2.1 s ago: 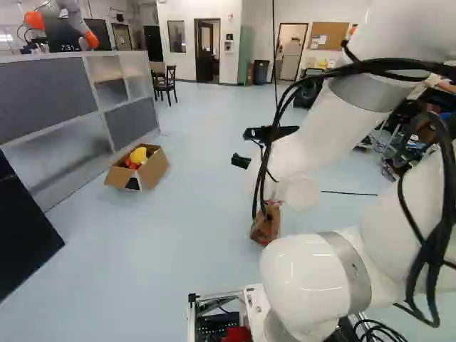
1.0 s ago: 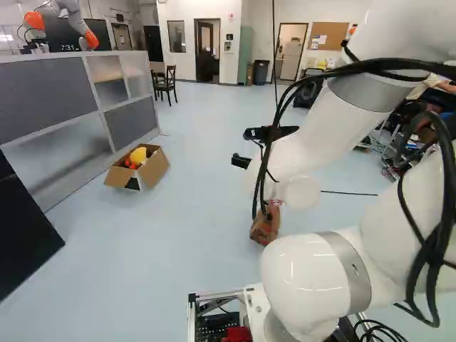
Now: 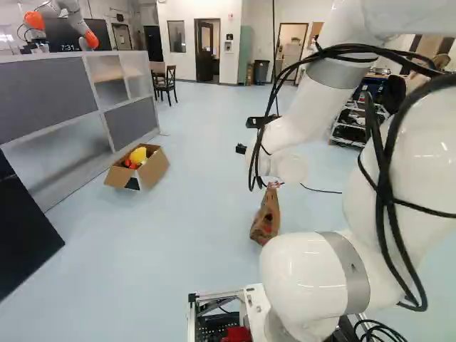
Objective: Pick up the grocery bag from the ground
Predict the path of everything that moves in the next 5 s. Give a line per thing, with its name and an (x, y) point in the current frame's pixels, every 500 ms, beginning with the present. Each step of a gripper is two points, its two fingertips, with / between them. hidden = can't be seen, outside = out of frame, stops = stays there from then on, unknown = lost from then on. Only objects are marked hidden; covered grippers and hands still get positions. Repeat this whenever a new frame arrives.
robot's right gripper: (240, 146)/(269, 146) (243, 141)/(271, 141) (249, 137)/(275, 138) (256, 137)/(281, 140) (260, 143)/(284, 147) (262, 152)/(285, 158) (262, 160)/(284, 167) (261, 168)/(281, 176) (261, 171)/(281, 180) (261, 176)/(280, 185) (260, 180)/(279, 189)

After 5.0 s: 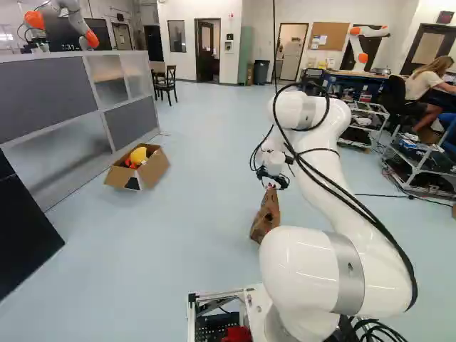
robot's right gripper: (260, 180)/(279, 189) (259, 185)/(278, 193) (258, 190)/(276, 198) (256, 196)/(274, 205) (255, 200)/(273, 209) (255, 204)/(272, 213) (258, 206)/(269, 212) (263, 209)/(263, 210) (263, 207)/(264, 207) (264, 203)/(265, 203) (265, 199)/(266, 199)

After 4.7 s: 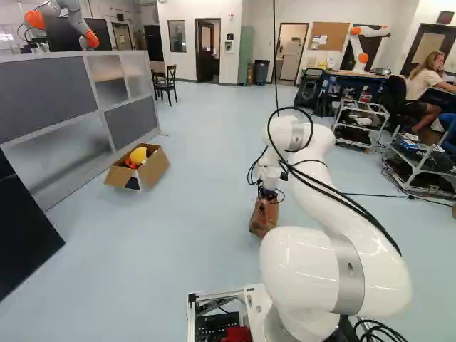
brown paper grocery bag: (264, 215) (264, 211) (266, 208) (266, 204) (267, 200) (268, 196) (269, 192) (270, 187) (271, 183) (272, 179) (273, 176)
robot's right gripper: (264, 201)/(265, 202) (265, 197)/(266, 198) (266, 193)/(267, 194) (267, 189)/(268, 189) (268, 185)/(269, 185) (269, 180)/(270, 181) (270, 176)/(271, 176) (271, 171)/(272, 171) (272, 166)/(273, 166) (273, 162)/(274, 162) (274, 159)/(274, 159)

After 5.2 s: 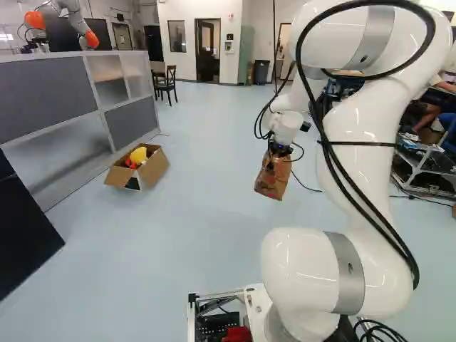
brown paper grocery bag: (274, 175) (274, 175) (273, 174) (270, 172) (265, 168) (260, 164) (251, 156) (243, 148) (241, 148) (239, 148) (237, 149)
robot's right gripper: (274, 158)/(275, 158) (274, 158)/(275, 159) (273, 158)/(274, 158) (272, 156)/(272, 156) (267, 153)/(268, 154) (260, 152)/(261, 152) (253, 153)/(254, 153) (249, 154)/(250, 154) stops

